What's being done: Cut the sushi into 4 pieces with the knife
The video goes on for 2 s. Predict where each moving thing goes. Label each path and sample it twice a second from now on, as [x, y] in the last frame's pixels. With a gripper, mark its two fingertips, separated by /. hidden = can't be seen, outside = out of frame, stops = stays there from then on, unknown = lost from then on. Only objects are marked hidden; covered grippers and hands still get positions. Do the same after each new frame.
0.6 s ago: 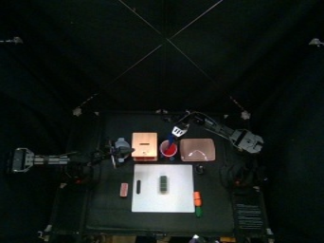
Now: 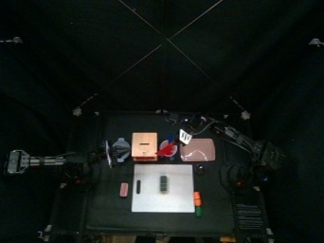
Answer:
red toy knife: [171, 145] [165, 154] [160, 163] [162, 164] [163, 163]
left gripper: [131, 152]/[130, 148] [137, 159]/[136, 153] [143, 167]/[143, 158] [148, 169]/[148, 161] [150, 168]/[150, 160]
right gripper: [177, 143]/[175, 141] [174, 153]/[173, 151] [171, 164]/[170, 161] stops

